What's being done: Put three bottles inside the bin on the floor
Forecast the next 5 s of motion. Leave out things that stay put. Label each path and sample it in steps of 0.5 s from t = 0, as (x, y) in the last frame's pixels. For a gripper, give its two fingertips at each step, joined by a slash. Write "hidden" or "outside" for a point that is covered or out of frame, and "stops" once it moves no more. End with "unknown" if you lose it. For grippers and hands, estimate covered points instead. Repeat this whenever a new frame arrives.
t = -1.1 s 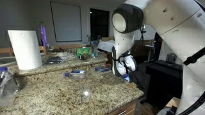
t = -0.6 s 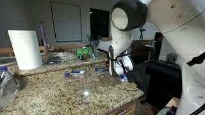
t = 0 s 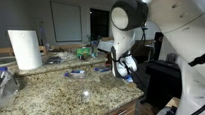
gripper: (126, 70)/(123, 71) (124, 70)/(122, 71) (124, 68)/(120, 70) (125, 67)/(118, 70) (129, 70)/(121, 72) (124, 65)/(116, 66) (116, 62)/(107, 63) (116, 63)/(107, 65) (114, 66)/(105, 67) (106, 66)/(97, 66) (99, 67)/(90, 67)

